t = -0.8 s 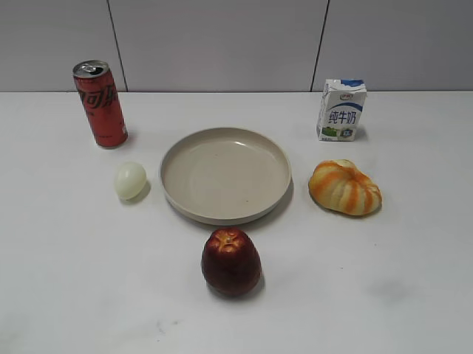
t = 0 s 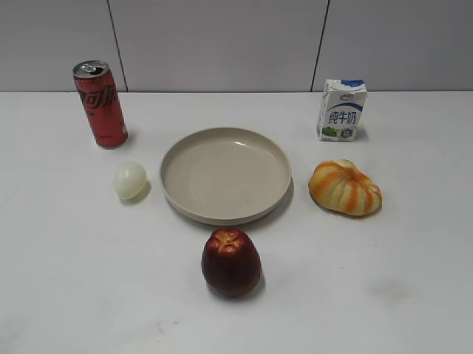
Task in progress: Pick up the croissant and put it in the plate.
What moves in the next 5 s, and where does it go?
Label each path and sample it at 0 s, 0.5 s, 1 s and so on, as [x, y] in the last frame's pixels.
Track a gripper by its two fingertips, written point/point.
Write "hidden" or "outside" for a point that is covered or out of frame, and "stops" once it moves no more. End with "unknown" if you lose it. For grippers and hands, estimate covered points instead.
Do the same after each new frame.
orange striped croissant: [344, 188] [344, 188] [344, 188] [344, 188] [344, 188] [314, 185] [283, 183] [252, 180] stops
robot's right gripper: outside outside outside [334, 152]/[371, 145] [319, 188]/[345, 183] [324, 148]/[330, 147] [229, 139]/[234, 137] [212, 185]/[240, 172] [248, 100]/[286, 85] [450, 103]/outside outside

